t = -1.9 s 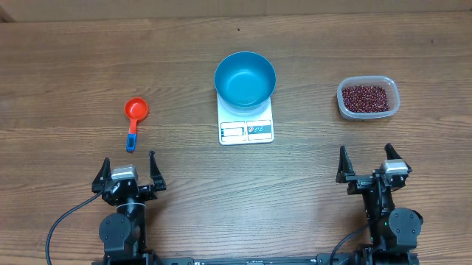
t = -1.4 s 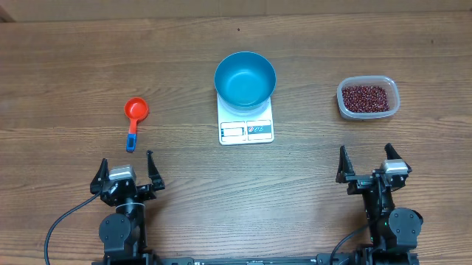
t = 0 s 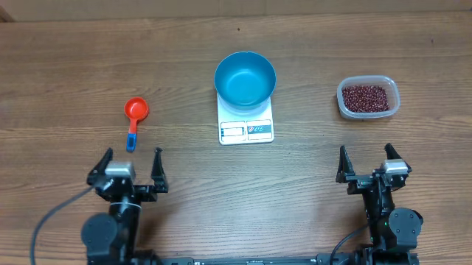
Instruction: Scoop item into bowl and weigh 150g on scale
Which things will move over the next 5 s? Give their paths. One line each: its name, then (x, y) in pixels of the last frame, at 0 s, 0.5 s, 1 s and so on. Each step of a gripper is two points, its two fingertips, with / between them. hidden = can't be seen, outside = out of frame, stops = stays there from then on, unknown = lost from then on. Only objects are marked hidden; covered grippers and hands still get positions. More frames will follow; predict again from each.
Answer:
red scoop with blue handle: (135, 121) (135, 121) (135, 121) (135, 121) (135, 119) (134, 108) (157, 63) (196, 38) (229, 47) (244, 51) (256, 46)
robot's left gripper: (113, 149)/(157, 149) (121, 101)/(161, 102) (131, 81)/(163, 79) (113, 101)/(130, 99) (123, 109)/(132, 108) (129, 107)/(130, 107) (131, 30)/(131, 30) (179, 12)/(179, 12) (221, 42)/(221, 42) (225, 46)/(225, 46) (239, 39)/(239, 39)
robot's right gripper: (343, 148)/(385, 145) (343, 148)/(385, 145) (343, 148)/(385, 145) (343, 148)/(385, 145) (344, 148)/(385, 145) (343, 148)/(385, 145) (343, 148)/(385, 145) (343, 148)/(385, 145) (343, 148)/(385, 145) (322, 158)/(358, 141) (321, 151)/(347, 126)

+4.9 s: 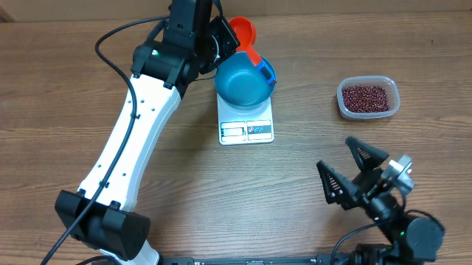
red scoop with blue handle: (249, 46) (278, 45) (286, 44) (283, 45) (282, 43) (282, 43) (289, 48) (304, 57) (345, 72) (355, 77) (354, 79)
robot's left gripper: (234, 40)/(234, 39) (263, 36)/(263, 36) (270, 38)/(271, 37) (265, 39)/(266, 39) (266, 40)/(266, 40) (266, 40)/(266, 40) (265, 45)/(271, 37) (245, 38)/(273, 17) (215, 41)/(246, 48) (214, 71)/(248, 91) (270, 132)/(271, 132)
robot's right gripper: (321, 160)/(348, 136) (307, 95)/(318, 76) (289, 71)/(294, 69) (292, 48)/(300, 50) (287, 49)/(294, 52) (289, 49)/(295, 52) (291, 50)/(291, 50) (312, 60)/(312, 60) (349, 76)/(349, 76) (355, 82)/(355, 82) (355, 82)/(355, 82)

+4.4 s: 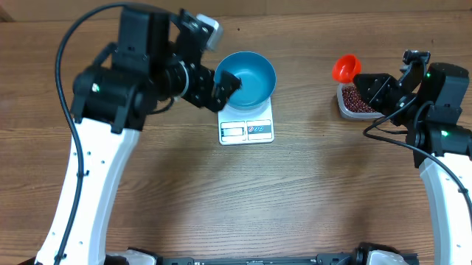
robot's left gripper: (202, 64)/(240, 84) (270, 127)/(270, 127) (263, 132)/(263, 132) (258, 128)/(258, 128) (248, 123)/(248, 123) (250, 130)/(250, 130) stops

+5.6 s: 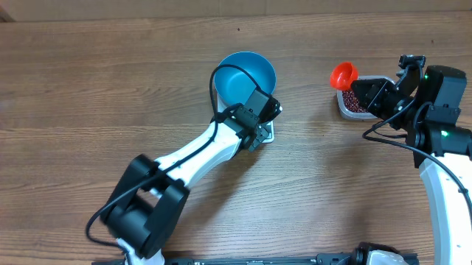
robot's left gripper: (249, 126)/(249, 126) (248, 126)/(248, 126) (210, 139)/(211, 139) (198, 128)/(198, 128) (191, 129)/(223, 149) (195, 124)/(225, 146) (182, 126)/(217, 152) (186, 129)/(218, 155) (191, 133)/(221, 157) (189, 102)/(224, 128) (191, 102)/(227, 125)

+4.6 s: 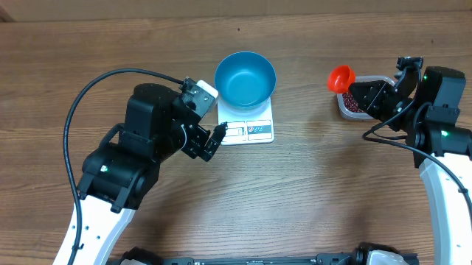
robot's left gripper: (188, 99)/(224, 125) (192, 102)/(227, 125) (199, 109)/(231, 129) (204, 121)/(233, 138) (201, 106)/(234, 123) (160, 92)/(203, 111) (161, 11)/(214, 44) (195, 56)/(231, 80) (190, 102)/(224, 114) (188, 101)/(219, 128) (179, 92)/(215, 114)

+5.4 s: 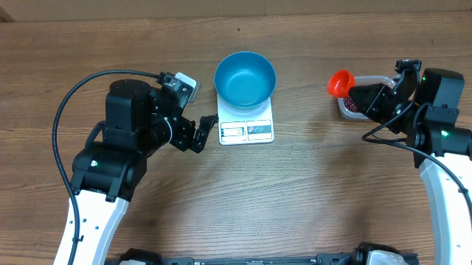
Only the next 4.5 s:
red scoop with blue handle: (350, 91) (350, 91) (353, 98) (359, 105) (377, 111) stops
robot's left gripper: (178, 97)/(215, 117) (178, 101)/(214, 121) (178, 101)/(214, 121) (178, 101)/(214, 121) (178, 101)/(214, 121) (178, 101)/(214, 121) (178, 101)/(214, 121) (178, 108)/(213, 127) stops
robot's right gripper: (351, 92)/(351, 92) (351, 92)/(351, 92) (351, 93)/(351, 93) (365, 108)/(365, 108) (377, 113)/(377, 113) (376, 113)/(376, 113) (377, 112)/(377, 112) (377, 111)/(377, 111) (377, 112)/(377, 112) (376, 115)/(376, 115)

